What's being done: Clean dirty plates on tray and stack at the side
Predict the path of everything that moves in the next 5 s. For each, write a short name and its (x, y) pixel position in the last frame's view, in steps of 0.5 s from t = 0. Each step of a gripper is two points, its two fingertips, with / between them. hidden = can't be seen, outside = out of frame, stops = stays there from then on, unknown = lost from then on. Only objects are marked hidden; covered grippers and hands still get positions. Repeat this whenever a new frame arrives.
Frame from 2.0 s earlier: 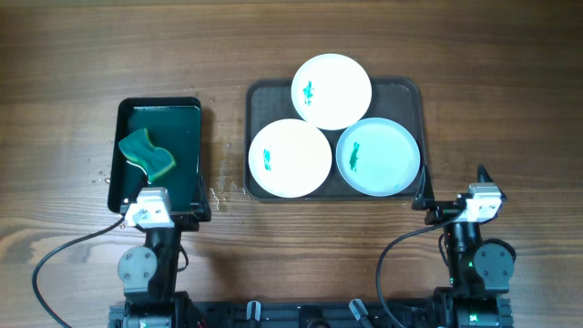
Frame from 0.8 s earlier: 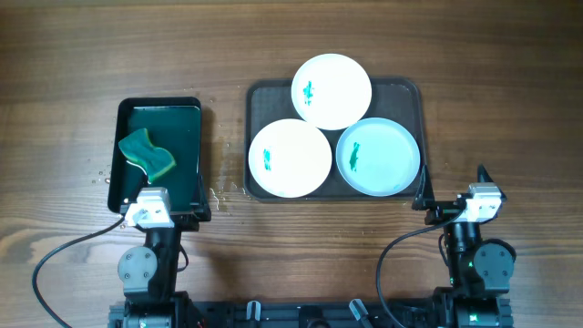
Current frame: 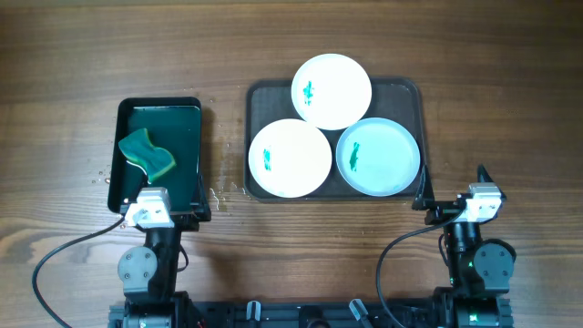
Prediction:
green and yellow sponge: (148, 155) (148, 155) (148, 155) (148, 155) (148, 155) (148, 155) (147, 150) (155, 132) (226, 131) (291, 155) (288, 153)
left gripper: (143, 175)/(200, 175) (142, 169)/(203, 178) (144, 145)/(183, 180) (151, 118)/(131, 174) (153, 138)/(129, 174) (154, 143)/(136, 167) (152, 144)/(139, 158) (160, 127)/(150, 139) (230, 125)/(224, 139) (299, 154)/(284, 155) (293, 138)/(260, 169)

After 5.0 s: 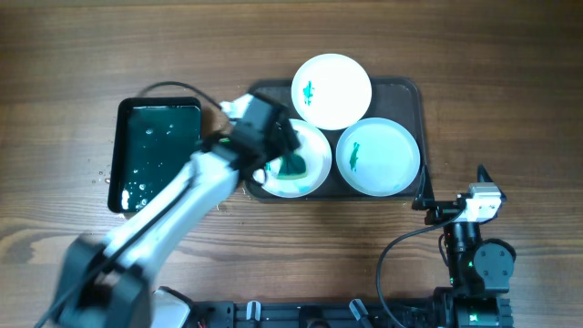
green and yellow sponge: (288, 153) (288, 153) (288, 153) (288, 153) (288, 153) (288, 153) (288, 153) (286, 157) (271, 150) hidden hidden
left gripper: (293, 138)/(260, 169) (237, 135)/(202, 169) (237, 135)/(202, 169) (238, 135)/(203, 169) (247, 137)/(212, 171) (255, 139)/(221, 173) (289, 150)/(266, 157) (293, 157)/(277, 154) (278, 151)/(263, 147) (265, 143)/(251, 138) (253, 135)/(240, 129)
right gripper: (424, 165)/(481, 165) (435, 167)/(475, 152) (435, 149)/(473, 134) (324, 106)/(342, 115) (324, 125)/(339, 132) (323, 144)/(336, 148) (325, 150)/(333, 152) (324, 150)/(332, 152) (325, 150)/(332, 152) (327, 145)/(335, 147) (330, 138)/(337, 140)

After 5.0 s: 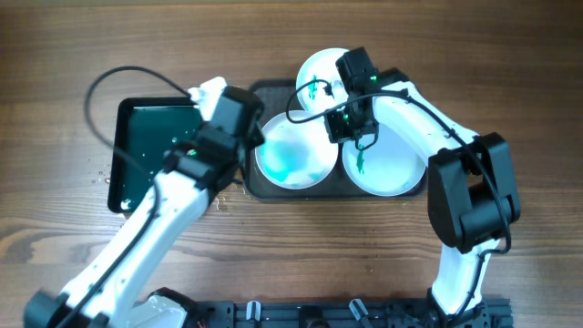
green and yellow sponge: hidden (161, 154) (162, 154) (165, 154) (167, 153) (167, 153) (169, 151) (169, 150) (183, 144) (238, 128) (280, 124)
white plate: (296, 149) (301, 116) (293, 111) (351, 84) (463, 77) (467, 91) stops
white plate: (336, 86) (337, 85) (337, 85) (337, 85) (337, 85) (337, 85) (337, 85) (333, 87) (316, 98) (294, 124) (291, 127)
left gripper: (253, 135)/(240, 129) (193, 147)/(179, 146) (171, 151)/(156, 153) (173, 151)/(158, 153) (174, 150)/(159, 152) (174, 150)/(159, 152) (176, 148)/(161, 150) (177, 147)/(162, 149) (189, 140)/(175, 145) (243, 125)/(230, 130) (286, 123)/(272, 122)
right gripper: (330, 138)/(337, 140) (330, 104)/(336, 109) (319, 91)/(325, 97) (381, 81)/(387, 87) (495, 81)/(503, 88) (461, 59)/(487, 77) (358, 84)/(381, 93) (362, 87)/(372, 91) (347, 97)/(355, 100) (327, 117)/(334, 120) (323, 115)/(330, 118)

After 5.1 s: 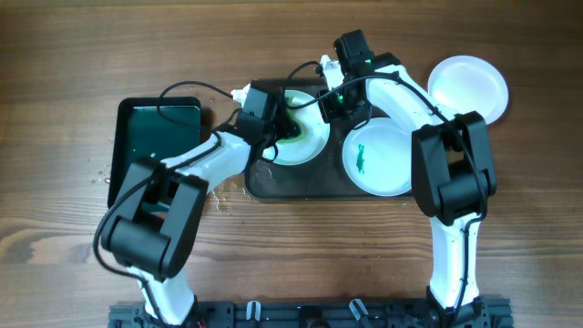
green and yellow sponge: (286, 123) (284, 130) (283, 136) (255, 123) (176, 145) (166, 148) (167, 148) stops
white plate: (291, 128) (289, 128) (288, 129) (292, 119) (305, 85) (318, 64) (385, 41) (472, 81) (469, 90) stops
left gripper: (291, 123)/(278, 121) (290, 130)/(276, 127) (288, 137)/(274, 134) (261, 125)/(248, 120) (182, 143)/(168, 144) (173, 145)/(159, 147) (174, 144)/(159, 147) stops
right gripper: (322, 115)/(330, 118) (321, 116)/(328, 118) (320, 117)/(327, 119) (323, 107)/(330, 110) (329, 79)/(336, 83) (311, 39)/(319, 39) (422, 40)/(428, 44) (508, 82)/(513, 86) (444, 79)/(472, 91) (395, 127)/(424, 129) (394, 150)/(420, 148)

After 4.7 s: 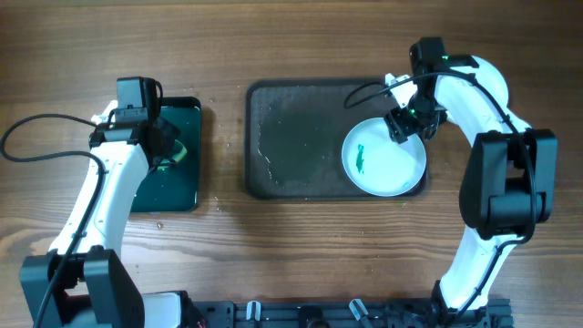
green and yellow sponge: (169, 147) (172, 143) (185, 134) (186, 134) (181, 136) (155, 150) (158, 150) (198, 128) (275, 125) (282, 123) (271, 121)
light blue plate: (384, 157) (371, 157) (359, 156) (355, 154) (347, 138) (322, 131) (316, 129) (304, 134) (301, 136) stops
left gripper: (175, 143)/(160, 146) (177, 139)/(163, 143) (189, 130)/(177, 137) (190, 130)/(177, 137) (187, 131)/(174, 138) (161, 144)/(148, 153) (164, 144)/(151, 153) (204, 124)/(191, 131) (282, 126)/(268, 125) (290, 125)/(276, 122) (279, 122)/(265, 118)
right gripper: (397, 138)/(424, 136) (390, 161)/(416, 159) (392, 156)/(403, 156) (389, 153)/(399, 154) (383, 136)/(391, 138) (357, 125)/(364, 127) (351, 122)/(358, 124) (338, 125)/(345, 127) (335, 126)/(343, 128) stops

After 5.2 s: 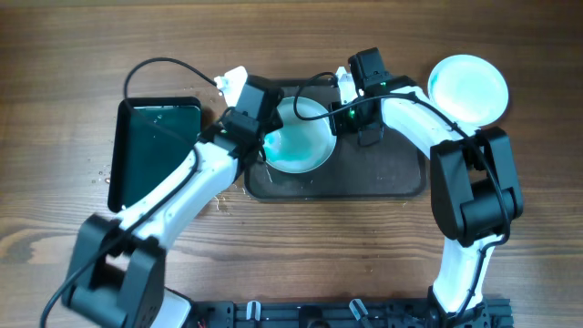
green and yellow sponge: (266, 119) (273, 121) (249, 128) (201, 124) (163, 149) (163, 154) stops
light blue plate: (296, 135) (294, 132) (294, 131) (301, 125) (317, 106) (320, 89) (345, 85) (432, 58) (470, 87) stops
left gripper: (274, 121)/(261, 117) (281, 124)/(267, 120) (256, 130)/(243, 126) (209, 124)/(195, 122) (170, 146)/(156, 149) (176, 133)/(153, 157) (171, 109)/(149, 157) stops
right gripper: (332, 128)/(339, 129) (330, 125)/(337, 127) (329, 124)/(336, 126) (334, 116)/(341, 119) (343, 102)/(349, 106) (328, 66)/(336, 70) (344, 65)/(352, 67) (469, 66)/(475, 71) (507, 87)/(514, 94) (503, 86)/(528, 112) (474, 117)/(507, 153)

